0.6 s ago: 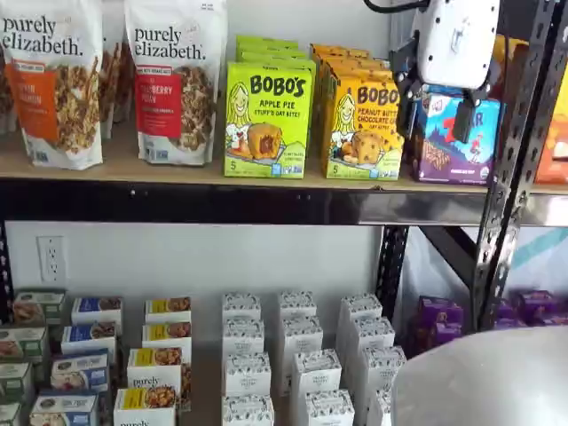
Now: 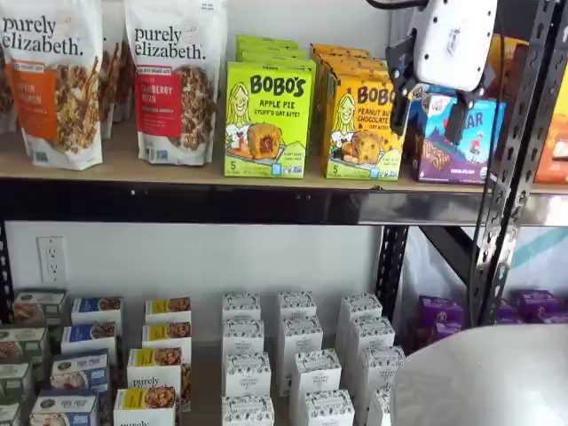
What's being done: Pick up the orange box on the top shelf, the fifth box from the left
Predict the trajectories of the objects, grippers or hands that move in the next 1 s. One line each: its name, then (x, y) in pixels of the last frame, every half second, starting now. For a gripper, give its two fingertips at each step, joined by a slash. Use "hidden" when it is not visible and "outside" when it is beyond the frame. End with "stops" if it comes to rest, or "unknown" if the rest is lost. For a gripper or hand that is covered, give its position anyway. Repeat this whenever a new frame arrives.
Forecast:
robot gripper: (398, 134)/(453, 142) (382, 116)/(437, 123) (370, 89)/(422, 97)

